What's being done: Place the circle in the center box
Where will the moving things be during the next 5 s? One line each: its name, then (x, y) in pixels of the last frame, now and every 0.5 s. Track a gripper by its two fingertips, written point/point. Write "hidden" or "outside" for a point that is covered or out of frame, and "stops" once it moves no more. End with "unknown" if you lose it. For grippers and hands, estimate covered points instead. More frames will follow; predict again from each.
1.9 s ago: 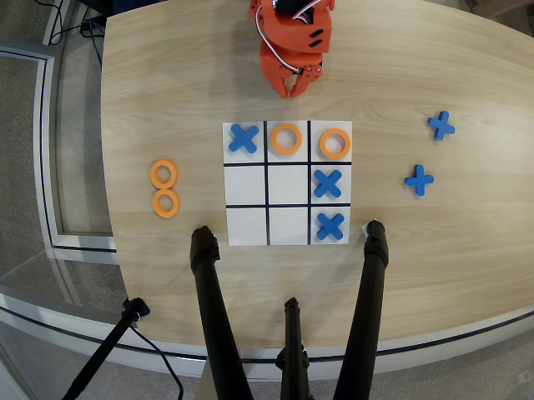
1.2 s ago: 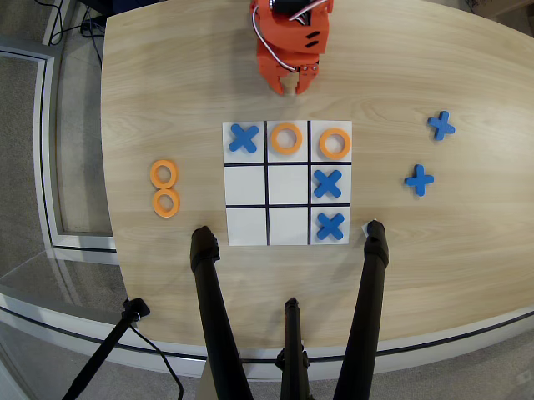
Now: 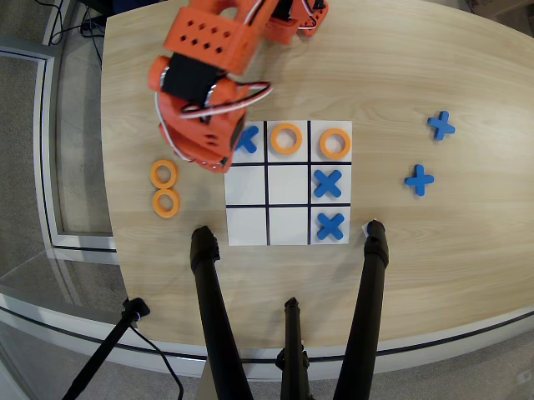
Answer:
gripper: (204, 161)/(216, 167) (178, 173)/(193, 183) (167, 173)/(187, 185) (161, 177)/(180, 189) (159, 176)/(177, 188) (165, 174)/(183, 186) (168, 177)/(186, 189) (167, 177)/(185, 189) (170, 164)/(188, 175) (176, 143)/(195, 154) (182, 130)/(201, 140)

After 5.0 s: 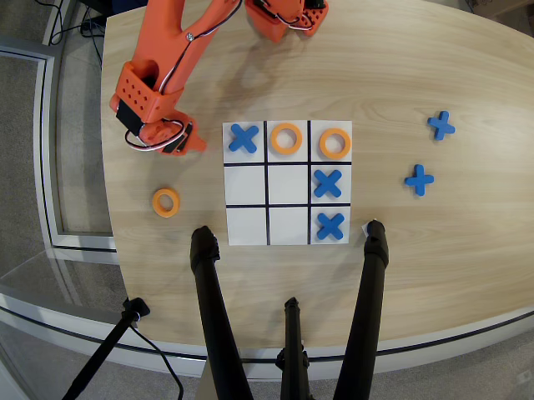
orange ring: hidden hidden hidden (209, 169) (263, 202) hidden hidden hidden (287, 184) (287, 184) hidden
gripper: (182, 130)/(201, 140) (189, 124)/(191, 126) (194, 123)/(196, 125) (220, 173)/(223, 175) (277, 207)/(280, 208) (294, 190)/(297, 191) (293, 180)/(296, 181) (294, 181)/(297, 182) (297, 185)/(300, 186) (296, 188)/(305, 192) (284, 199)/(294, 204)

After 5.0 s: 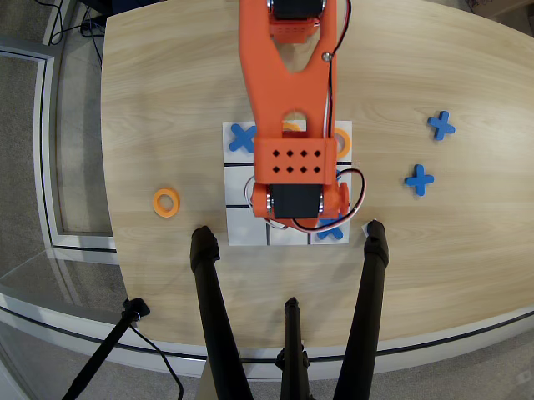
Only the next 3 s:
gripper: (284, 199)/(294, 204) (283, 151)/(295, 155) (288, 104)/(299, 105) (288, 101)/(289, 101) (250, 84)/(250, 84) (212, 26)/(212, 26) (213, 20)/(213, 20)

